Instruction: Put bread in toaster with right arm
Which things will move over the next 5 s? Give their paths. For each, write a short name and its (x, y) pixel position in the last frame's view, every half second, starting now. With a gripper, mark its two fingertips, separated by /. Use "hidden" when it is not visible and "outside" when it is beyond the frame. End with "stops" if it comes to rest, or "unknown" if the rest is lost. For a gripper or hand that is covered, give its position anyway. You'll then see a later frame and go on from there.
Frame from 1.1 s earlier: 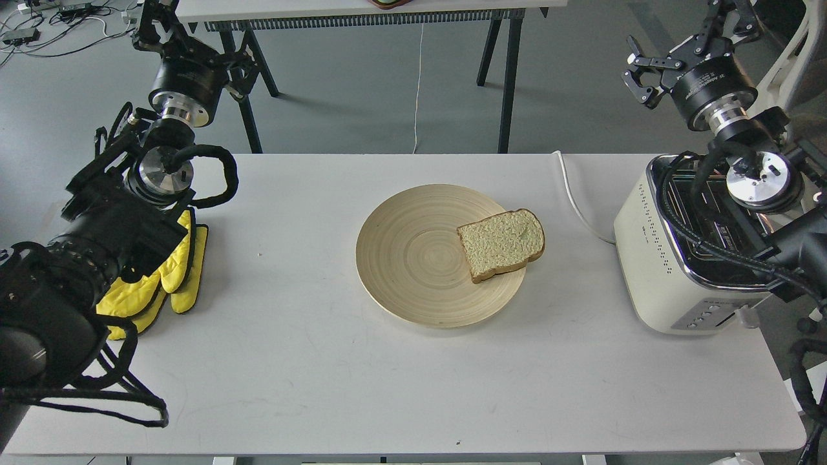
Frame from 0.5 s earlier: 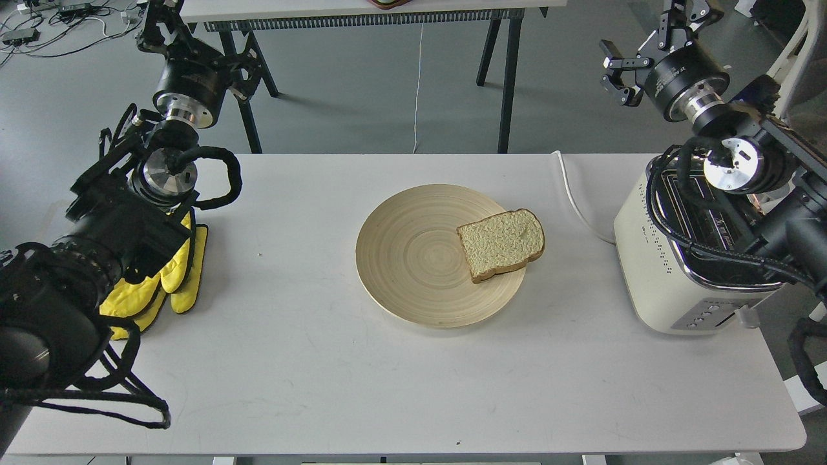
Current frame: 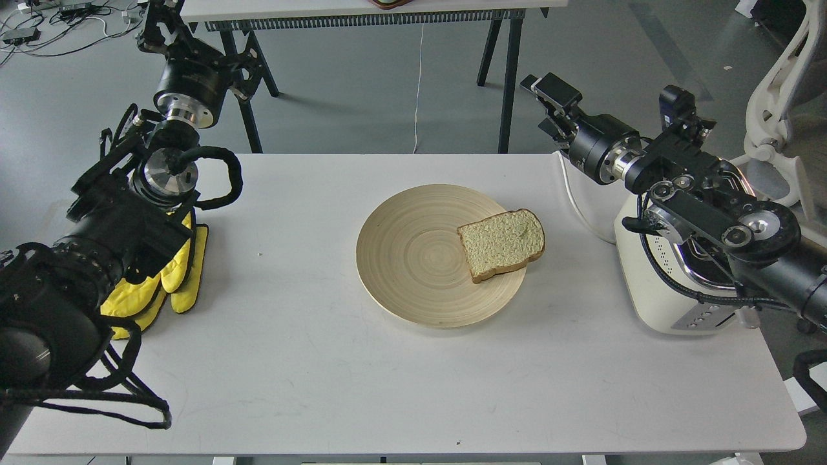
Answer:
slice of bread: (500, 244) (500, 244) (500, 244) (500, 244) (540, 223) (615, 185) (690, 146) (739, 165) (733, 185) (733, 201) (727, 206)
robot's right gripper: (523, 99)/(542, 133) (505, 189)/(535, 197) (523, 207)/(555, 212) (523, 222)/(540, 225) (528, 224)/(528, 224) (565, 145)/(565, 145) (746, 106)/(746, 106) (804, 139)/(805, 139) (775, 161)/(775, 161) (773, 177)/(773, 177) (744, 172)/(786, 183)

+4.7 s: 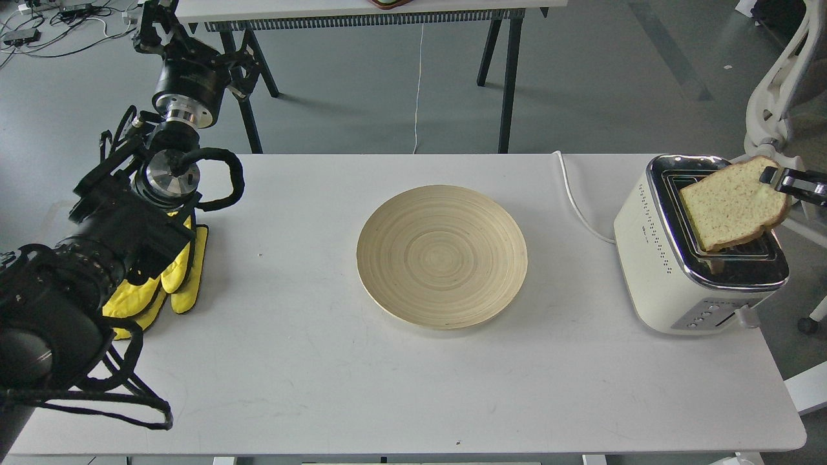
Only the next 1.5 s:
slice of bread: (734, 204) (722, 208) (710, 213) (708, 213)
robot's right gripper: (771, 176)/(774, 177) (724, 159)/(777, 174) outside/(672, 59) outside

